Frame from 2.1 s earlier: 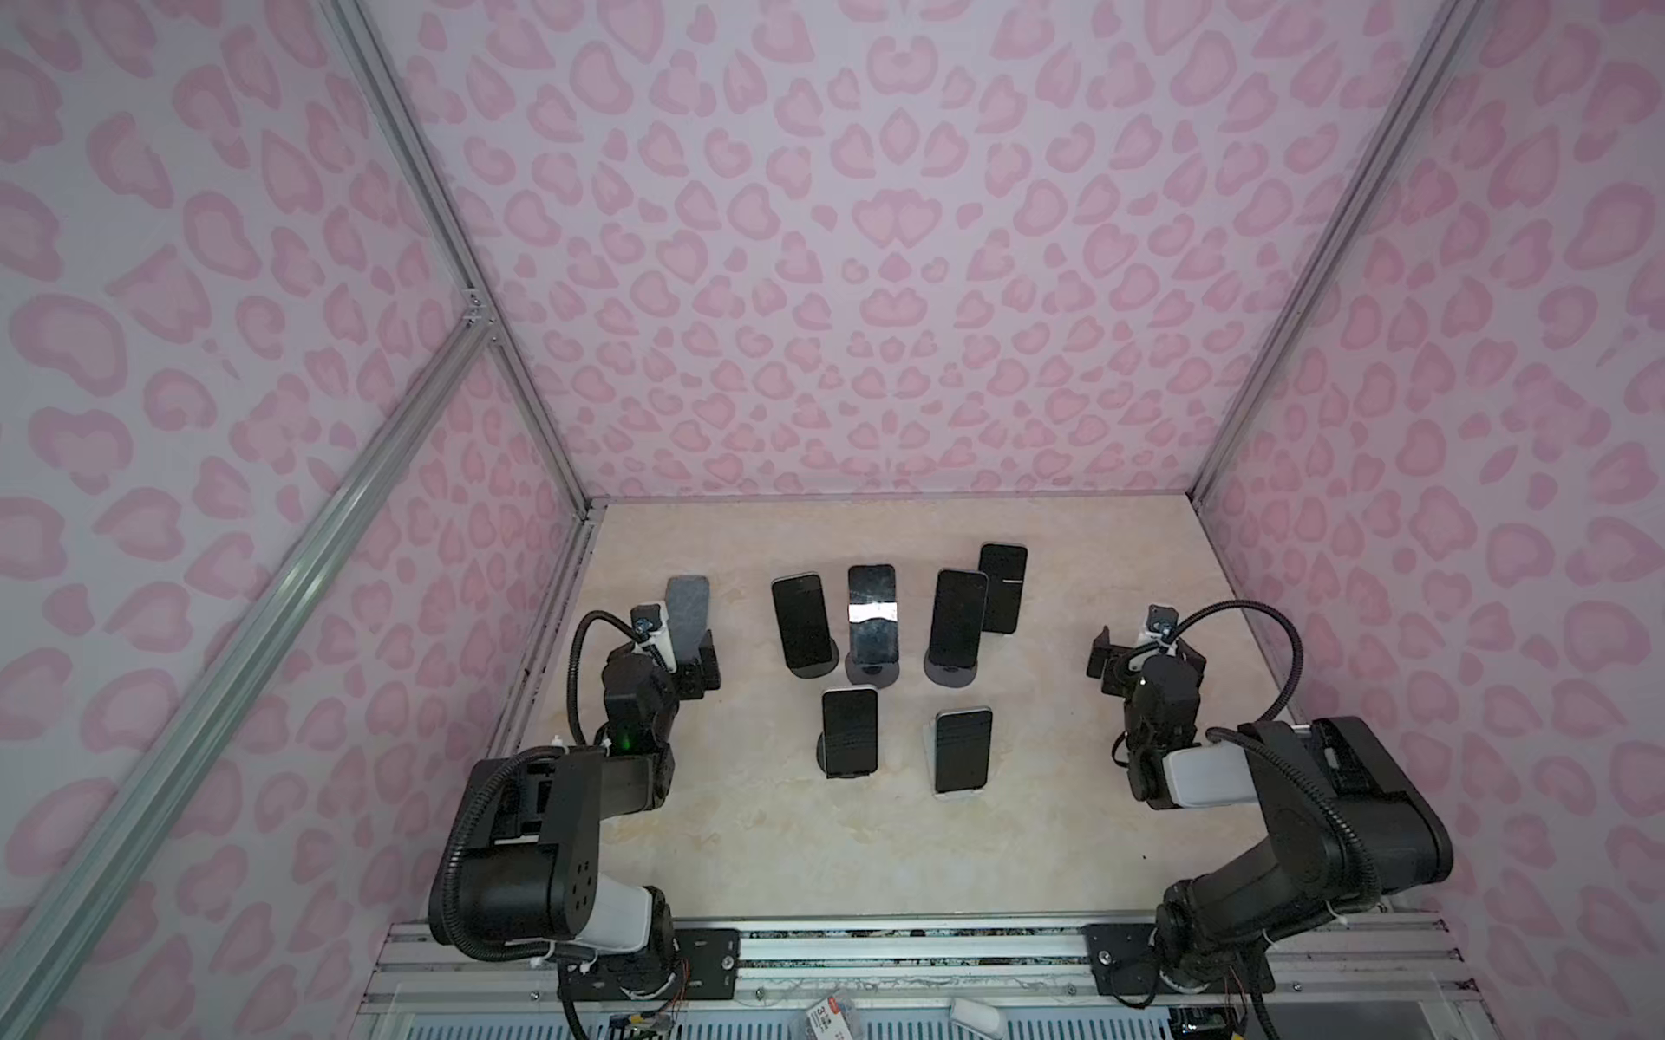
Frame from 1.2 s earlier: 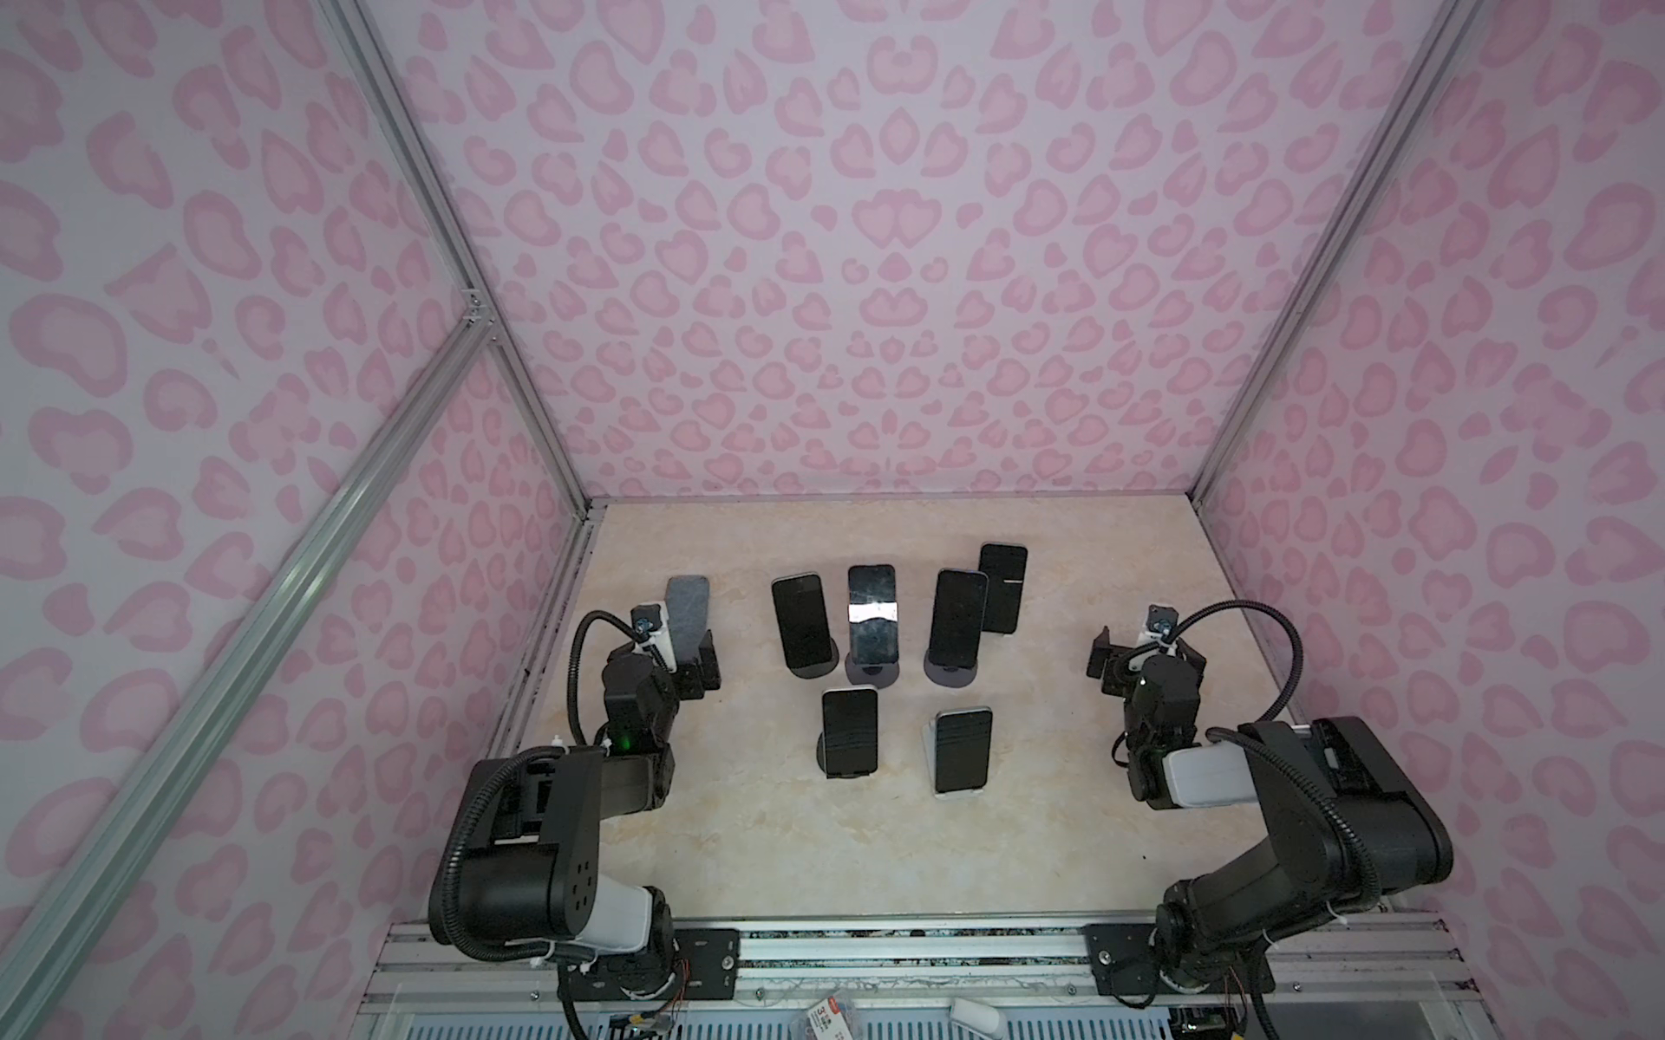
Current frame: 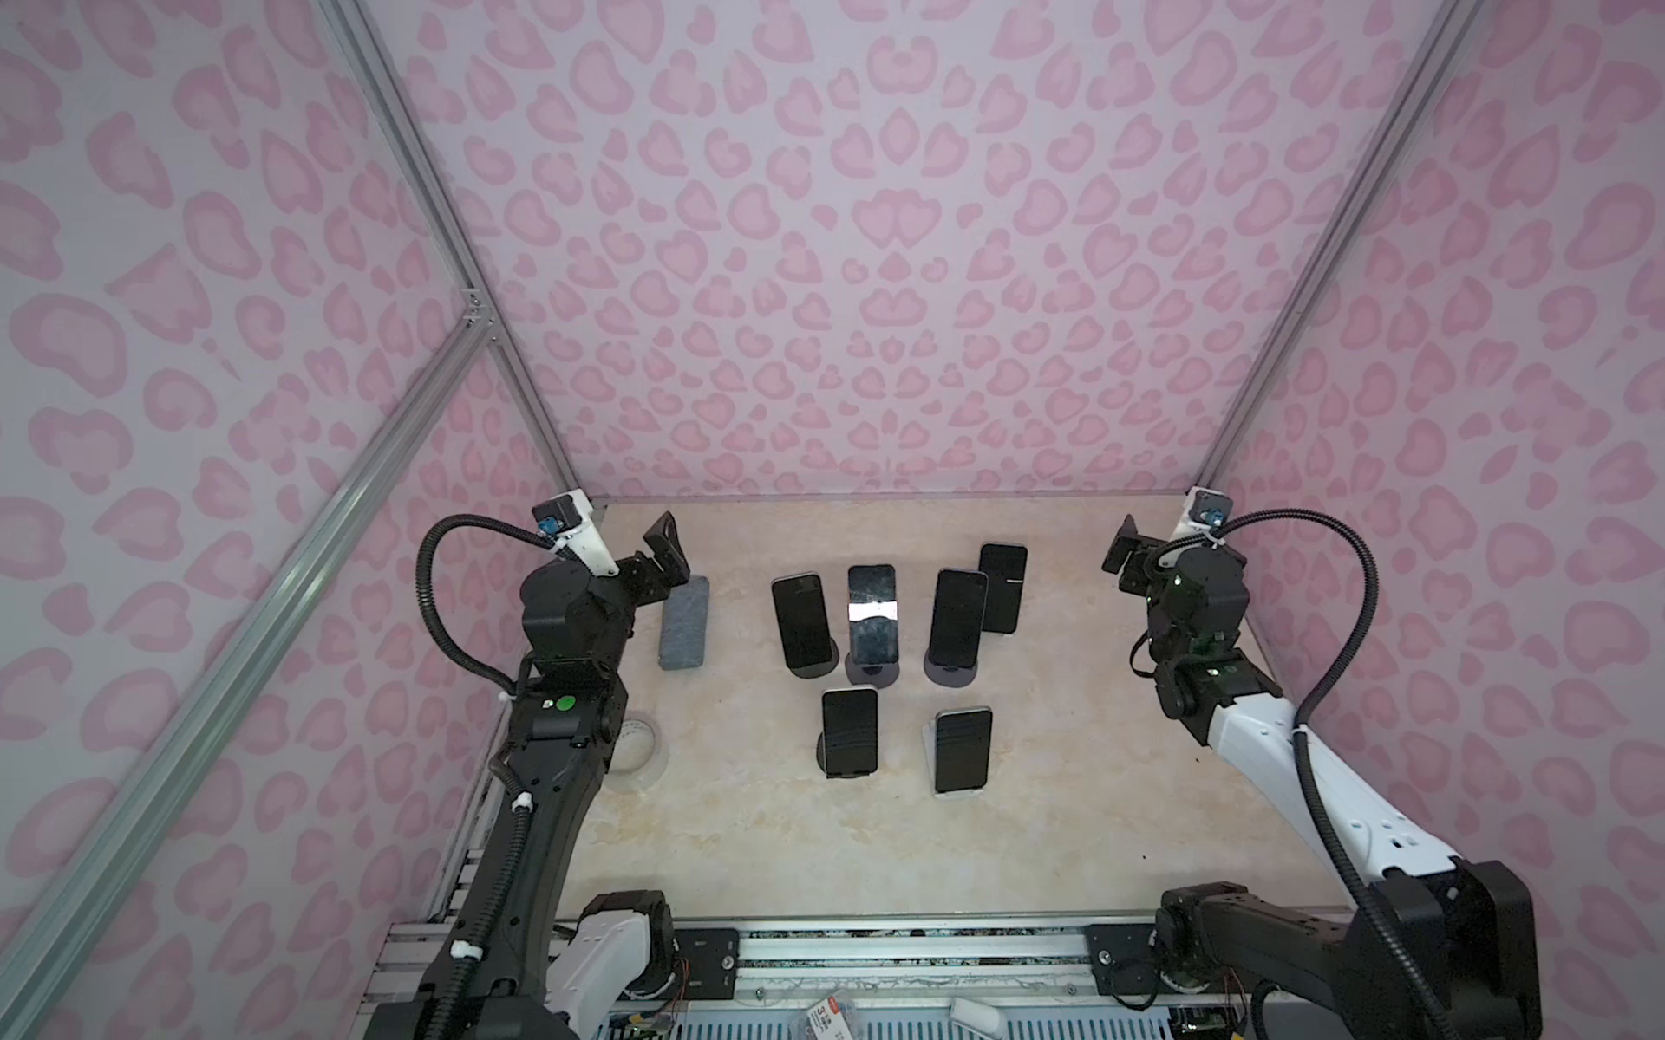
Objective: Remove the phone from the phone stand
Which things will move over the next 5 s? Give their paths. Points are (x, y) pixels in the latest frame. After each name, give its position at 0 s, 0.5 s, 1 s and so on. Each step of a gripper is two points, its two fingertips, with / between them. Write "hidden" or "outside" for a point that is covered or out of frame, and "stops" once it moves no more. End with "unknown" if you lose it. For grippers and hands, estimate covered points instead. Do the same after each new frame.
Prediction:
robot's left gripper: (603, 536)/(672, 518) (639, 614)/(687, 578) (678, 646)/(720, 615) (706, 665)/(746, 636) (708, 672)/(747, 642) stops
robot's right gripper: (1130, 520)/(1207, 538) (1060, 582)/(1120, 596) (992, 638)/(1060, 641) (950, 683)/(1023, 682) (934, 703)/(1005, 704) (929, 717)/(999, 715) (926, 728)/(991, 724) (929, 727)/(988, 724) (933, 727)/(985, 724) (934, 728)/(985, 723) (945, 724)/(997, 716)

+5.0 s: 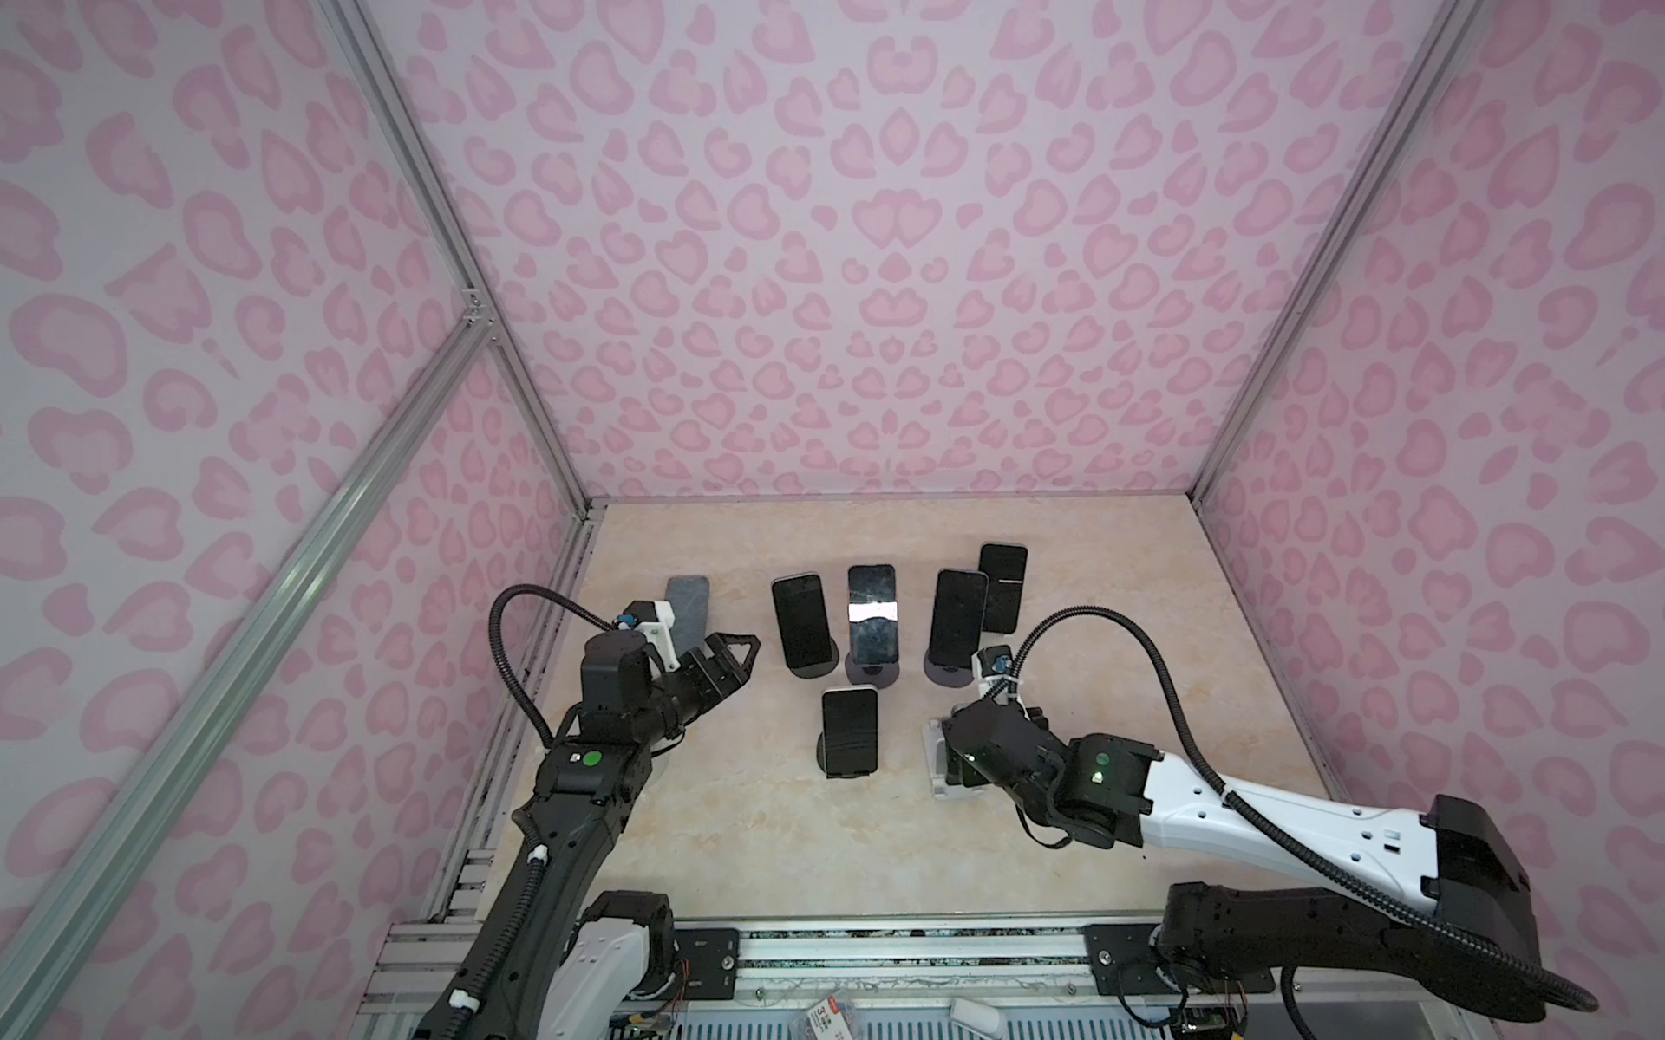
black phone with light blue edge: (976, 744) (1030, 716) (1077, 691) (1087, 676) (1085, 681) (1069, 702) (1050, 719) (1039, 723) stops
robot's right gripper: (945, 724)/(997, 716) (982, 701)/(1036, 694) (1064, 671)/(1119, 674) (1070, 648)/(1123, 652) (1063, 651)/(1114, 654) (1041, 670)/(1089, 671) (1012, 694)/(1058, 694) (1004, 703)/(1050, 703) stops

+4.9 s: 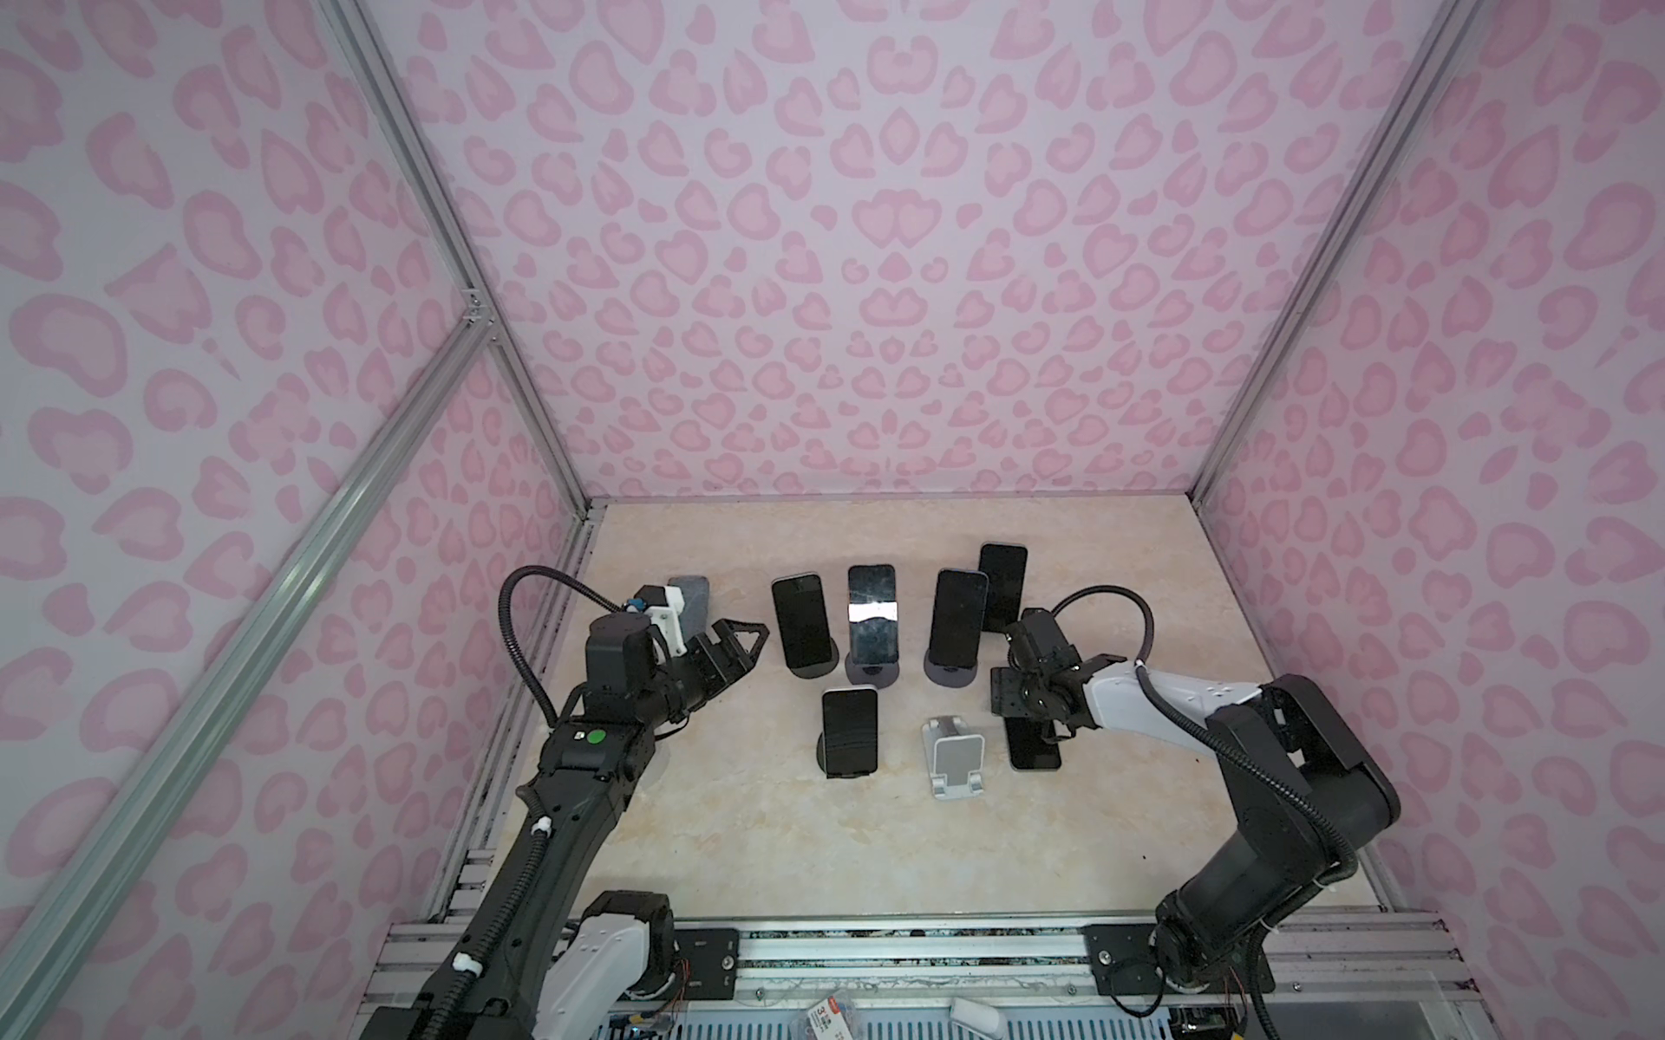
white phone stand: (955, 757) (955, 757) (955, 757) (955, 757) (955, 757) (955, 757) (955, 757) (955, 757) (990, 742) (1051, 728) hidden
robot's left gripper: (730, 659)/(767, 630) (731, 660)/(768, 631) (731, 657)/(768, 629) (728, 659)/(765, 631) (753, 700)/(790, 674) (773, 710)/(812, 689) (774, 704)/(814, 683) (776, 695)/(818, 674) (776, 675)/(818, 656) stops
robot's right gripper: (998, 695)/(1047, 695) (1000, 698)/(1051, 699) (1001, 672)/(1061, 671) (1007, 689)/(1073, 690) (936, 737)/(1005, 728) (925, 739)/(994, 733) (924, 742)/(979, 738) (936, 743)/(982, 742) (969, 725)/(1017, 725) (1063, 676)/(1112, 685) (1081, 577)/(1125, 586)

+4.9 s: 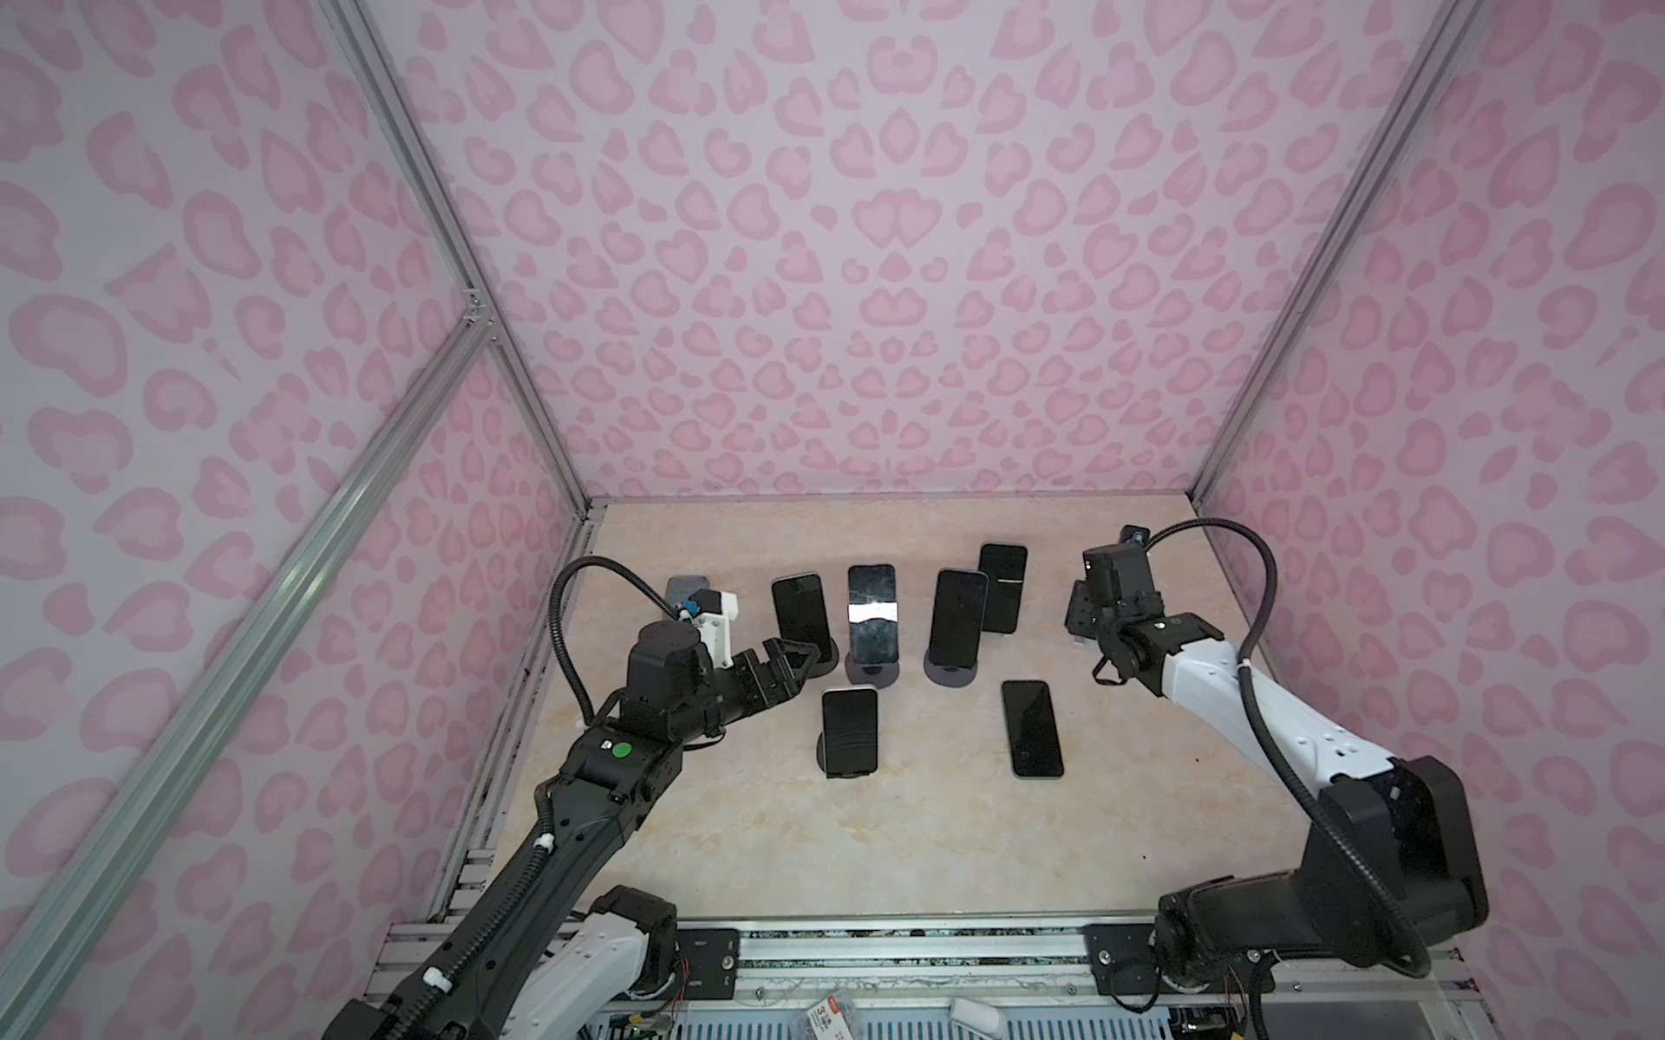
robot's right gripper: (1085, 599)/(1131, 609) (1057, 545)/(1096, 550) (1045, 560)/(1083, 563) (1046, 543)/(1097, 550) (1045, 541)/(1099, 556) (998, 510)/(1057, 524) (984, 516)/(1041, 529) (979, 530)/(1035, 542) (977, 541)/(1030, 550) stops

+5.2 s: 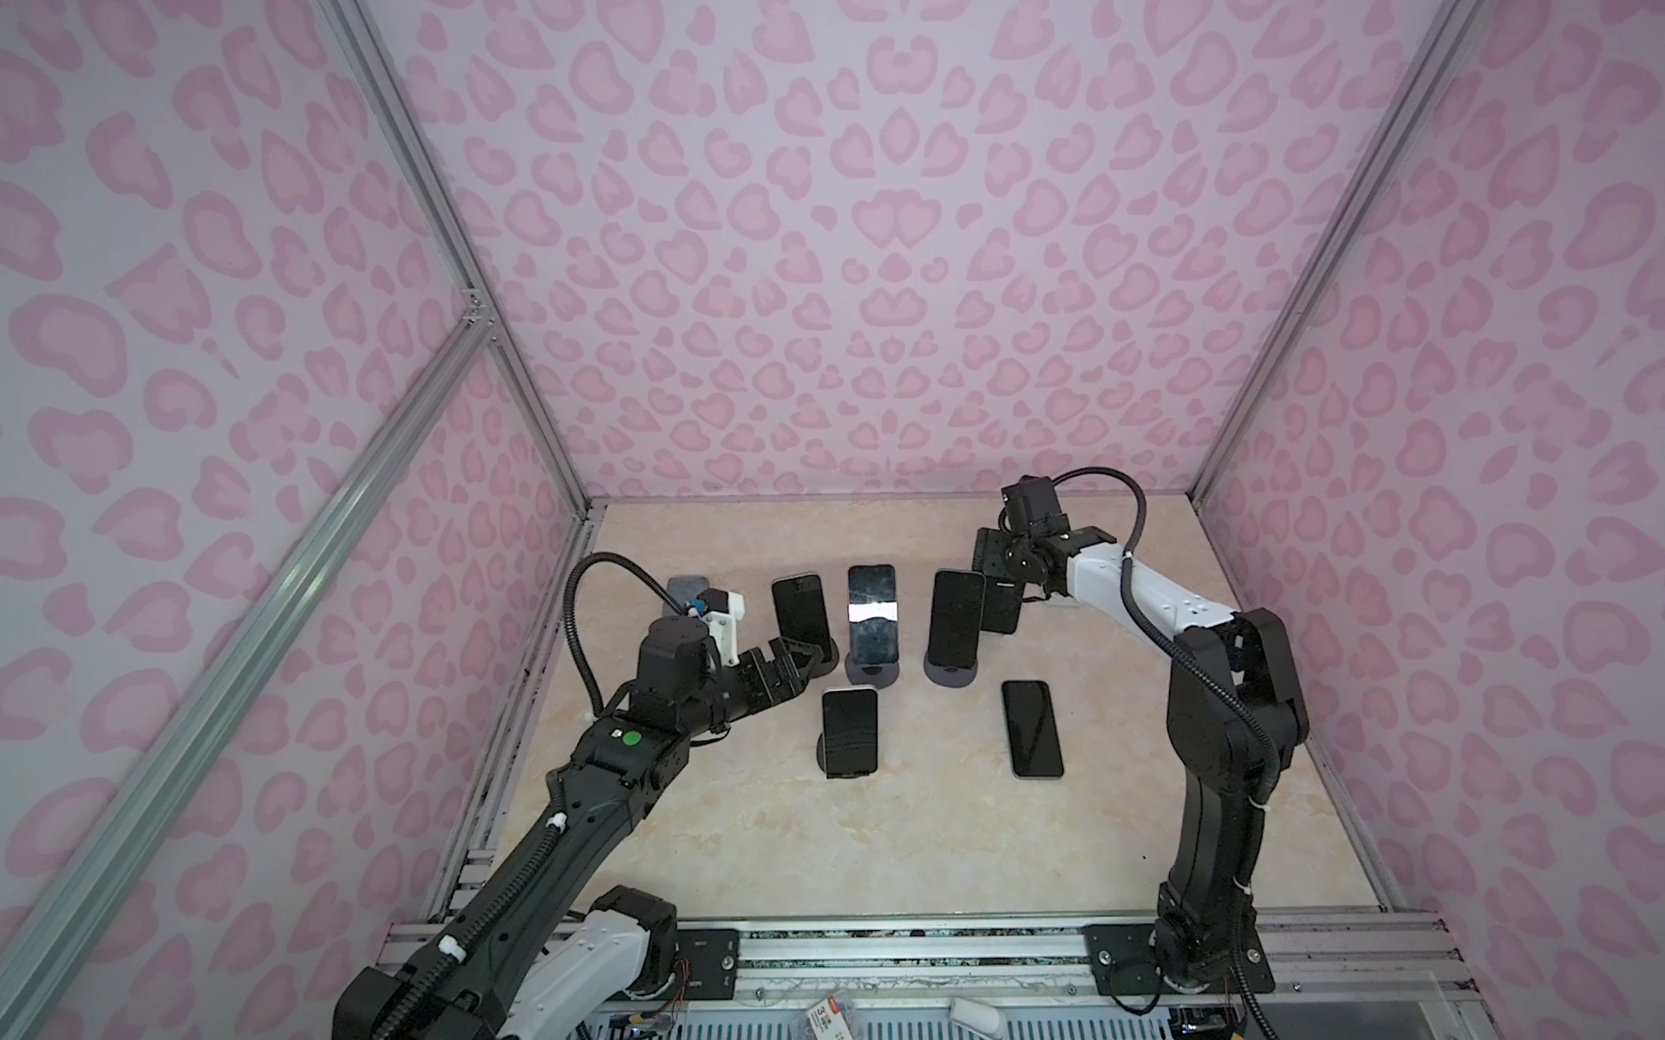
robot's left gripper: (778, 672)/(822, 653) (779, 673)/(822, 654) (780, 673)/(823, 654) (768, 665)/(812, 648) (749, 681)/(798, 661) stops
robot's right gripper: (979, 552)/(1026, 560) (980, 542)/(1031, 550) (991, 522)/(1044, 530) (992, 527)/(1057, 535) (940, 566)/(1007, 573) (935, 574)/(1000, 584) (933, 579)/(994, 588) (932, 581)/(985, 589) stops

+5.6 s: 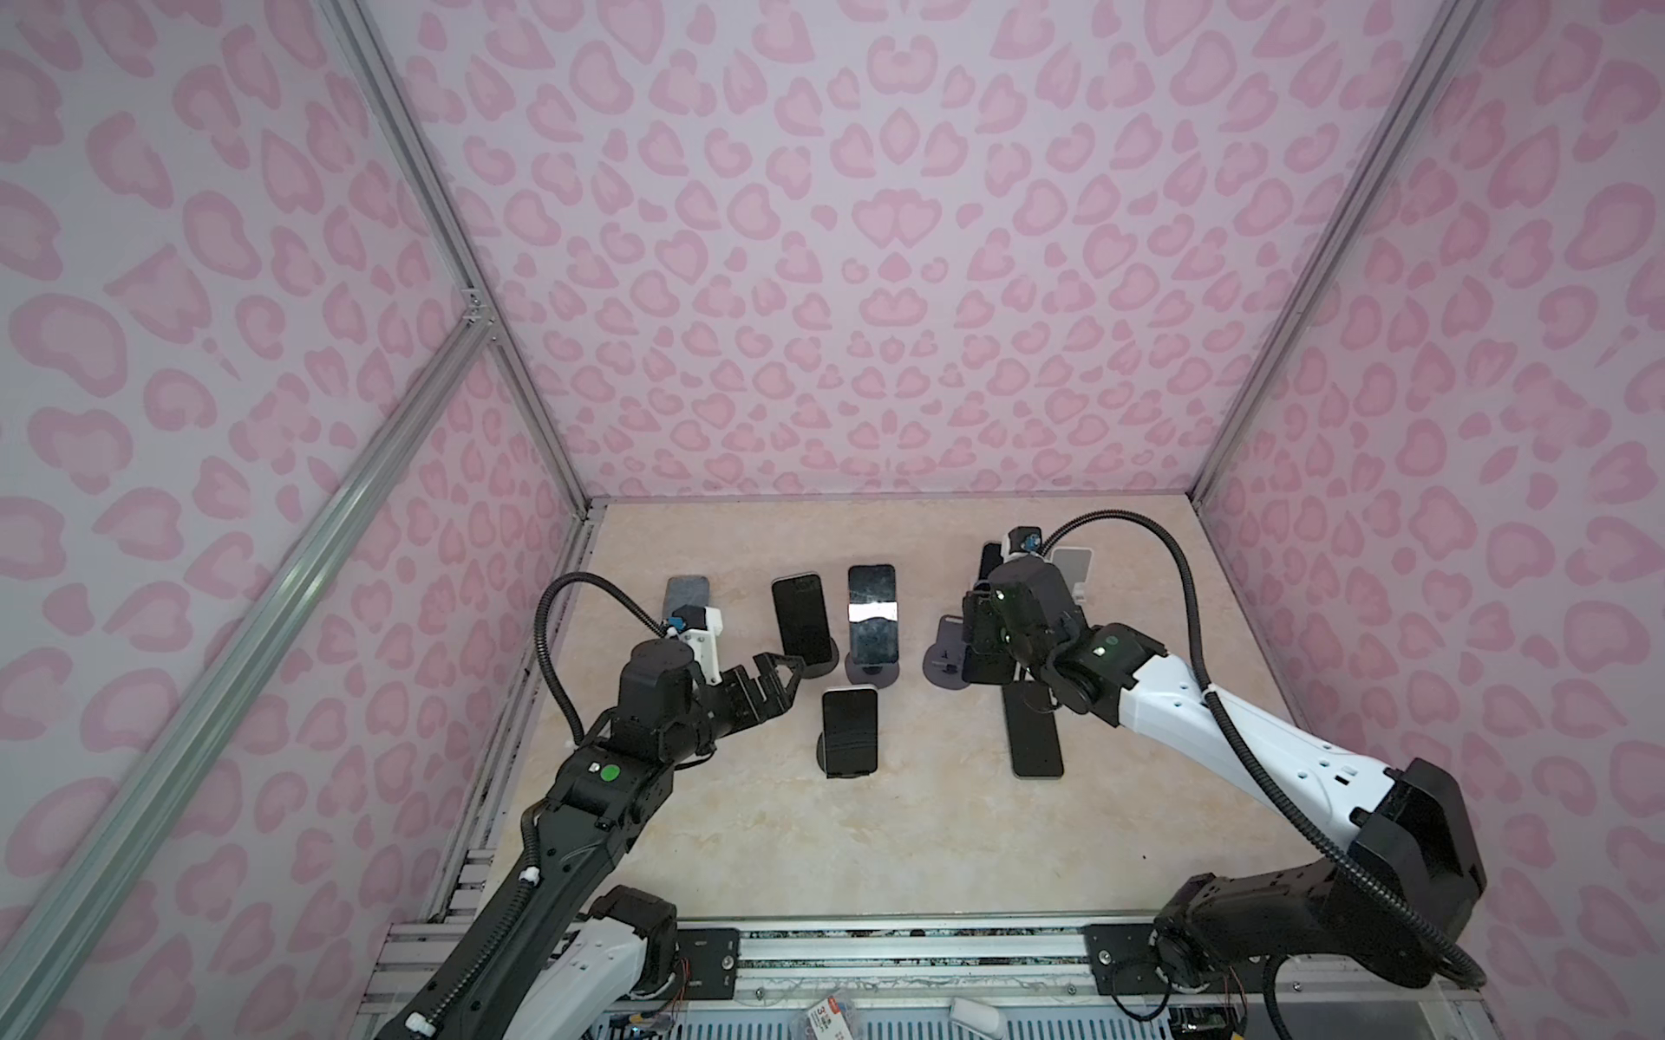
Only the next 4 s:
large black phone: (991, 634) (996, 690) (976, 737) (968, 762) stops
robot's left gripper: (753, 684)/(803, 664) (756, 691)/(806, 670) (771, 719)/(816, 698) (772, 719)/(815, 697) (774, 716)/(818, 692) (776, 707)/(821, 684) (776, 708)/(821, 685) (778, 694)/(823, 672) (765, 679)/(812, 660)
robot's right gripper: (966, 602)/(1016, 602) (977, 659)/(1026, 657) (942, 718)/(988, 715) (937, 729)/(982, 727) (946, 729)/(992, 729) (947, 723)/(996, 724) (948, 723)/(998, 726) (943, 717)/(1000, 718) (956, 675)/(1017, 678)

